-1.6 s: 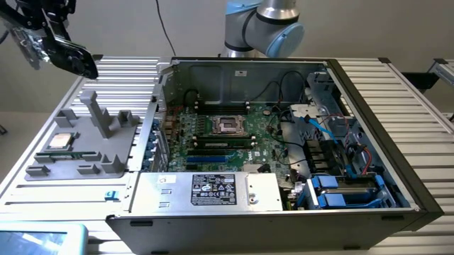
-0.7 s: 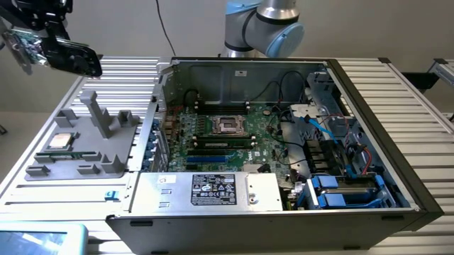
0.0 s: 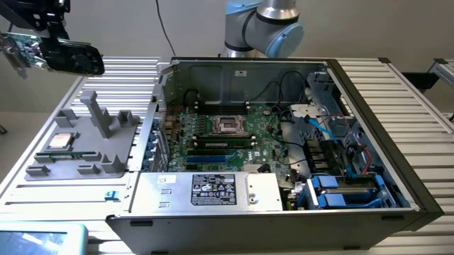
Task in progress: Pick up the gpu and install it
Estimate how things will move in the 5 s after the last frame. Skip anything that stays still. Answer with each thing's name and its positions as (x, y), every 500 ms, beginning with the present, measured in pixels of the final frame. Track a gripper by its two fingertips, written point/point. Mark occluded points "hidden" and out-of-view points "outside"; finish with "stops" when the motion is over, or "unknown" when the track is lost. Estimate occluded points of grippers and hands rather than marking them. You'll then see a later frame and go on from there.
green and black graphics card: (55, 53) (54, 54) (55, 55) (56, 55) (58, 55) (60, 55) (65, 54) (76, 54) (87, 54) (100, 54) (114, 54)
black two-finger gripper: (52, 49)/(56, 47) (53, 49)/(56, 47) (55, 50)/(58, 47) (57, 50)/(60, 47) (59, 50)/(62, 47) (61, 50)/(64, 47) (67, 49)/(70, 47) (79, 49)/(82, 47) (90, 49)/(93, 47) (106, 49)/(108, 47) (120, 49)/(122, 47)

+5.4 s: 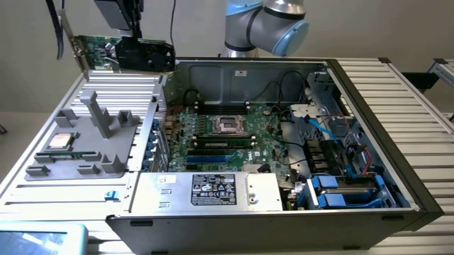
green and black graphics card: (124, 54) (137, 54) (151, 54) (165, 54) (178, 54) (190, 54) (199, 54) (201, 54) (201, 54) (203, 55) (204, 56)
black two-finger gripper: (131, 49)/(133, 47) (145, 49)/(147, 47) (160, 49)/(161, 47) (174, 49)/(175, 47) (189, 49)/(189, 47) (201, 49)/(202, 47) (210, 49)/(211, 47) (212, 49)/(213, 47) stops

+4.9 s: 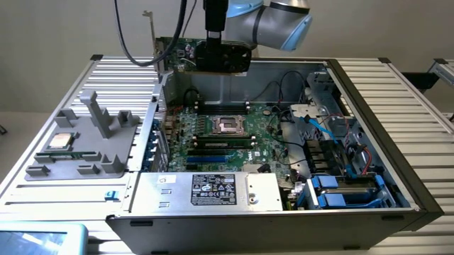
green and black graphics card: (204, 55) (206, 61) (209, 67) (211, 73) (214, 78) (214, 84) (215, 90) (214, 96) (209, 99) (207, 104) (206, 110)
black two-finger gripper: (214, 50)/(214, 48) (216, 57)/(216, 55) (218, 63)/(219, 61) (221, 70)/(221, 67) (223, 76)/(223, 73) (223, 82)/(223, 79) (224, 88)/(224, 85) (223, 94)/(223, 91) (219, 98)/(219, 95) (217, 103)/(217, 100) (216, 108)/(216, 105)

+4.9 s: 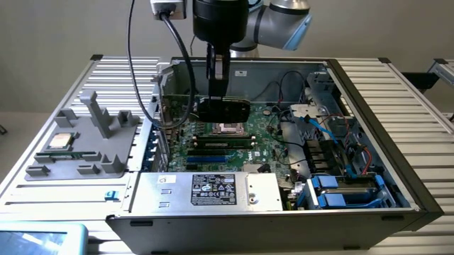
green and black graphics card: (206, 108) (206, 114) (206, 118) (206, 122) (206, 125) (206, 129) (206, 131) (206, 134) (206, 136) stops
black two-finger gripper: (216, 107)/(216, 104) (216, 113)/(216, 111) (216, 118)/(216, 115) (216, 121)/(216, 118) (216, 125)/(216, 122) (216, 128)/(216, 125) (216, 131)/(216, 128) (216, 133)/(216, 131) (216, 136)/(216, 133) stops

